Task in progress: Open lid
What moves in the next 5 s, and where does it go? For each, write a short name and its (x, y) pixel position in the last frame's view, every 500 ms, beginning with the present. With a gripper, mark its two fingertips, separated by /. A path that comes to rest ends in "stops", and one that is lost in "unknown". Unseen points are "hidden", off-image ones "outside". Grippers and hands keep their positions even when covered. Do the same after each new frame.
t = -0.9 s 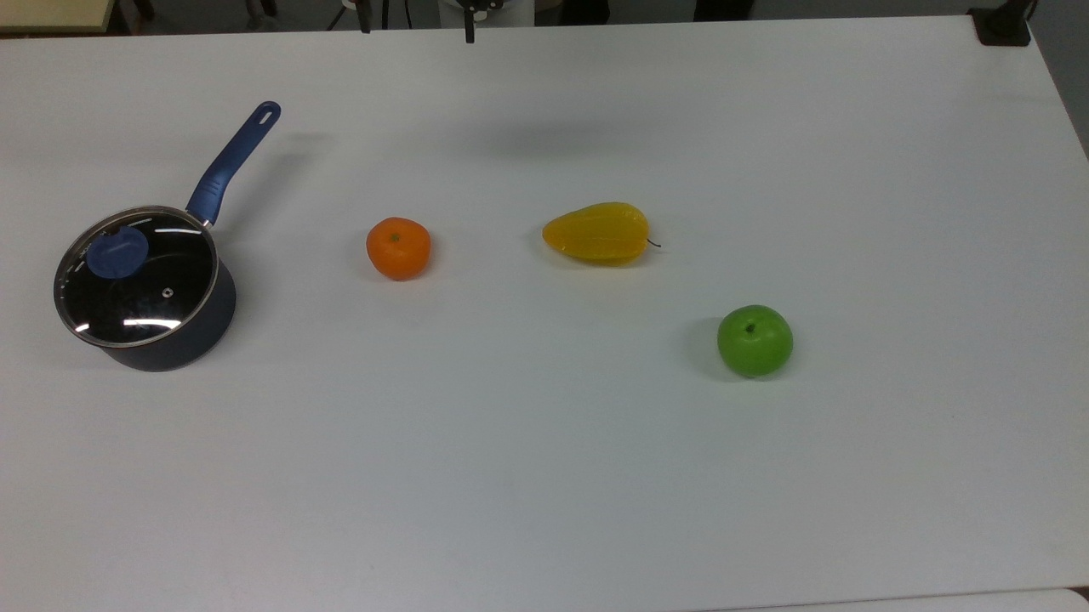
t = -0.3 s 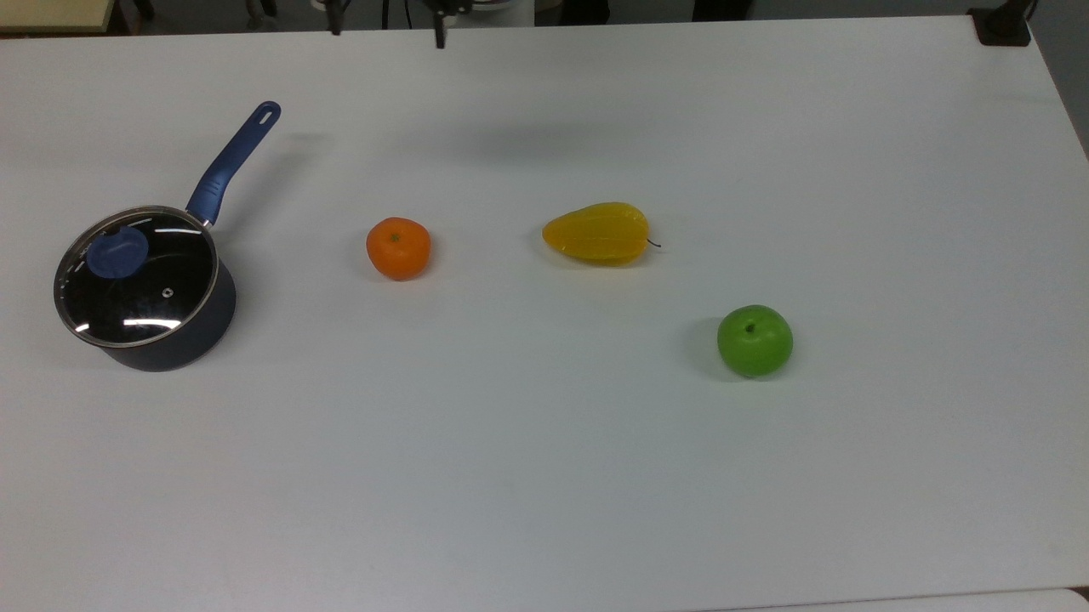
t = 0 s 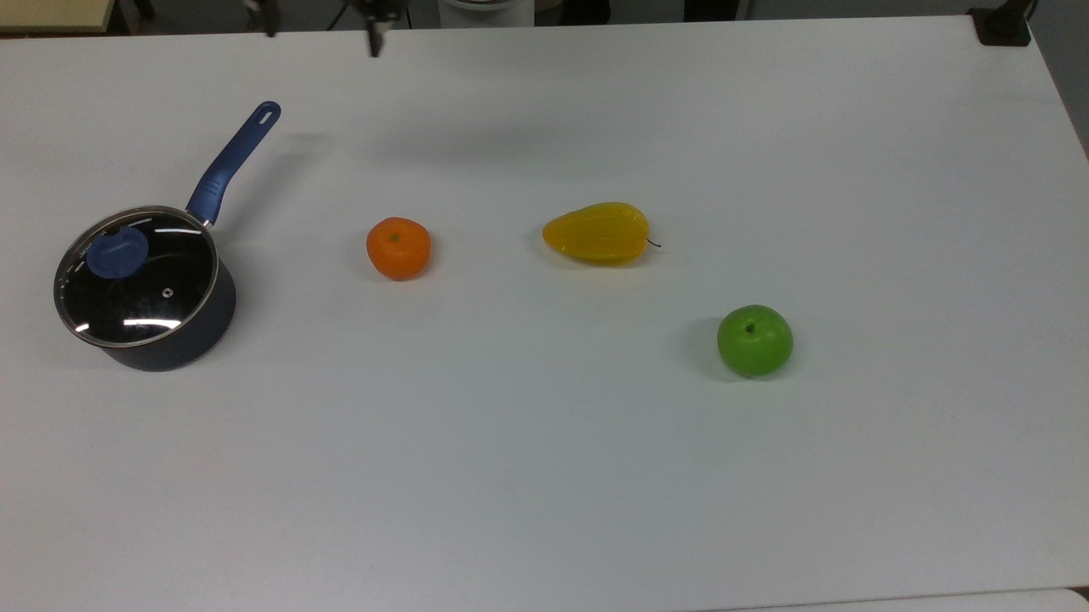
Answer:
glass lid with blue knob: (136, 277) (136, 277) (136, 277) (136, 277) (136, 277) (135, 277) (132, 277) (210, 288) (354, 309) (459, 312) (507, 324)
gripper: (266, 34)/(360, 54) (120, 115)/(201, 149) (63, 175)/(134, 213) (89, 228)/(157, 263) (88, 234)/(156, 269) (98, 245)/(147, 270) (91, 242)/(138, 266) (175, 255)/(228, 275) (320, 281)/(373, 300) (445, 285)/(497, 299) (489, 301)/(540, 312)

